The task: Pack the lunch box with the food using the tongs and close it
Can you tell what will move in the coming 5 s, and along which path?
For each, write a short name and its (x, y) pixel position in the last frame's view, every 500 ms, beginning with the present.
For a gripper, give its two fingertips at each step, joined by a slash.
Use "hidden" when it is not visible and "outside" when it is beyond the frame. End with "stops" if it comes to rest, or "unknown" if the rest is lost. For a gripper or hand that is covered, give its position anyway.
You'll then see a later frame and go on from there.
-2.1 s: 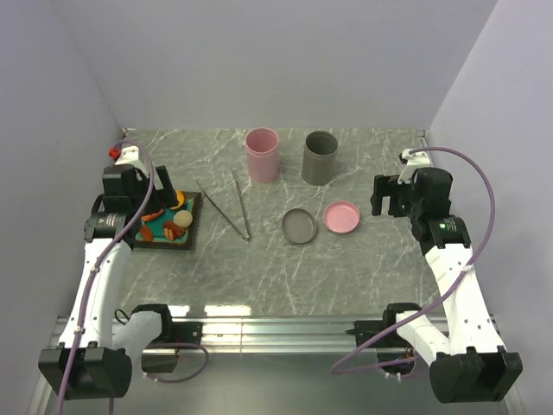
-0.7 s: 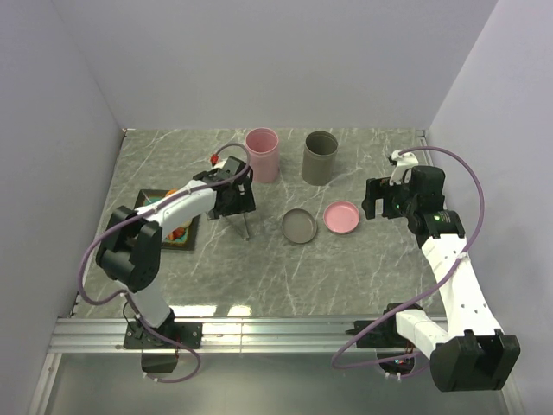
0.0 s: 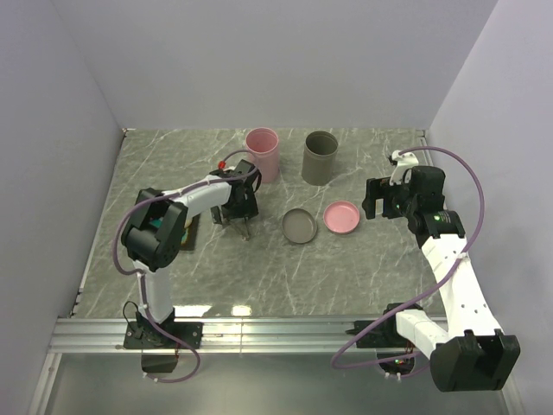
metal tongs: (229, 207) (232, 207) (237, 217) (242, 224) (247, 223) (248, 221) (246, 218) (242, 219) (240, 220) (244, 216) (193, 204)
robot's left gripper: (222, 223)/(248, 217) (224, 220)/(245, 218) (224, 227)/(239, 231) (223, 233)/(240, 244) (231, 229)/(249, 239) (233, 221)/(254, 229) (233, 220)/(254, 227) (238, 219)/(248, 223) (230, 223)/(240, 229) (236, 217)/(246, 226) (178, 202)/(191, 207)

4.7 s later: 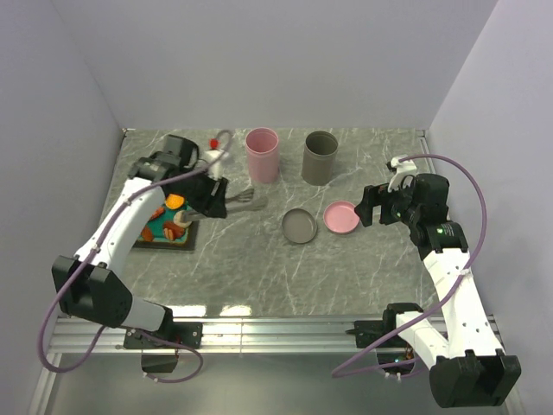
metal tongs: (226, 206) (163, 203) (134, 204) (130, 204) (133, 208) (137, 211) (136, 205) (164, 168) (206, 142) (219, 139) (221, 140)
orange round food piece: (175, 200) (175, 200) (175, 200) (175, 200) (175, 200) (176, 200) (177, 192) (207, 153) (248, 127) (259, 125) (259, 129)
robot's left gripper: (216, 208)/(226, 215) (147, 207)/(161, 209) (123, 212)/(135, 211) (124, 211)/(134, 210) (128, 214)/(137, 213) (135, 218)/(140, 218) (137, 215)/(141, 214) (157, 175)/(161, 175) (206, 141)/(210, 141) (222, 146)/(226, 145) (220, 148)/(225, 147)

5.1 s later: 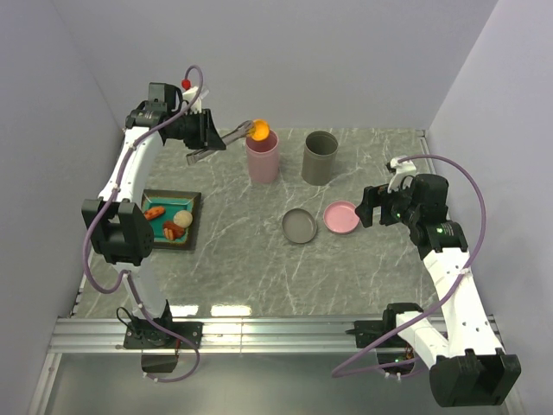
metal tongs: (222, 141) (206, 151) (169, 186) (156, 218) (154, 220) (156, 222) (157, 223) (157, 224) (155, 200) (190, 156) (227, 138)
beige round bun: (183, 219) (183, 219) (183, 219) (183, 219) (183, 218) (183, 217) (185, 217) (185, 216) (184, 190) (223, 144) (258, 127)
robot's left gripper: (220, 148)/(226, 147) (210, 150)/(218, 150) (155, 201)/(167, 204) (143, 221)/(157, 227) (142, 221)/(156, 226) (144, 224)/(157, 229) (146, 226)/(160, 230) (147, 227)/(160, 231) (148, 211)/(155, 213) (185, 160)/(191, 163) (222, 141)/(229, 144)

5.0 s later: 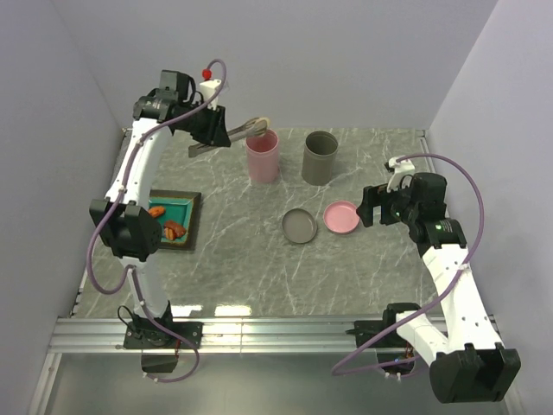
metal tongs: (230, 137) (234, 139) (207, 147) (155, 177) (132, 195) (126, 205) (123, 211) (122, 209) (125, 199) (179, 158) (253, 126)
beige round bun: (260, 126) (267, 136) hidden hidden hidden hidden hidden hidden hidden hidden hidden
orange-brown chicken wing: (153, 214) (153, 214) (153, 214) (153, 214) (153, 214) (153, 214) (152, 213) (151, 209) (156, 197) (216, 153) (291, 117)
robot's left gripper: (224, 141)/(231, 144) (227, 141)/(238, 146) (214, 145)/(227, 151) (142, 180)/(157, 185) (112, 200)/(127, 207) (111, 210)/(122, 218) (113, 213)/(124, 221) (116, 217)/(123, 222) (115, 205)/(122, 210) (170, 162)/(176, 168) (246, 130)/(251, 135)

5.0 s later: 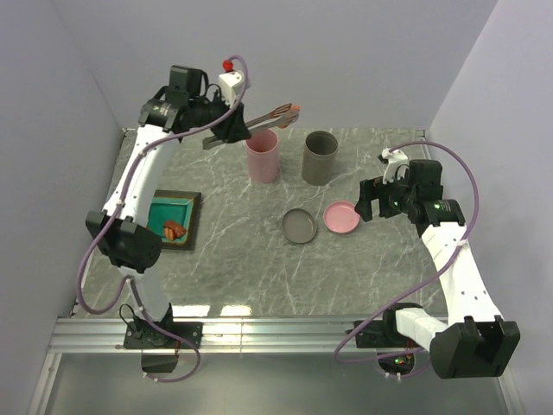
metal tongs: (251, 126) (287, 129) (292, 140) (296, 138) (247, 124) (165, 166) (132, 216) (120, 240) (116, 245) (119, 242) (124, 239)
orange-brown chicken wing: (289, 117) (322, 118) (322, 132) hidden hidden hidden hidden hidden hidden hidden hidden
robot's left gripper: (246, 130)/(251, 135) (282, 132)/(287, 137) (286, 144)/(290, 148) (285, 141)/(294, 148) (247, 129)/(256, 137) (147, 169)/(159, 174) (115, 226)/(130, 229) (113, 250)/(129, 250) (111, 251)/(127, 250) (116, 249)/(131, 248) (123, 245)/(136, 245)

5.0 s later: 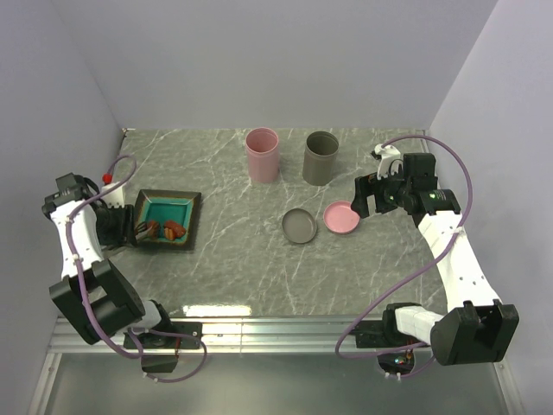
metal tongs: (124, 239) (123, 241) (122, 241) (117, 233) (131, 190) (213, 143) (282, 138) (293, 140) (295, 141) (273, 141) (211, 142)
small reddish-brown meat piece: (153, 230) (151, 231) (149, 229) (143, 219) (156, 173) (247, 126) (319, 124) (326, 129) (326, 131) hidden hidden
robot's left gripper: (123, 245)/(136, 245) (126, 243)/(138, 243) (123, 248)/(137, 248) (121, 239)/(131, 239) (124, 191)/(133, 192) (216, 139)/(223, 143) (283, 139)/(289, 144) (287, 142)/(293, 146) (286, 143)/(295, 150) (274, 141)/(285, 149) (180, 164)/(194, 170)
robot's right gripper: (352, 206)/(377, 197) (352, 206)/(378, 196) (352, 206)/(378, 196) (353, 206)/(379, 196) (353, 206)/(379, 196) (354, 207)/(381, 198) (368, 198)/(395, 193) stops

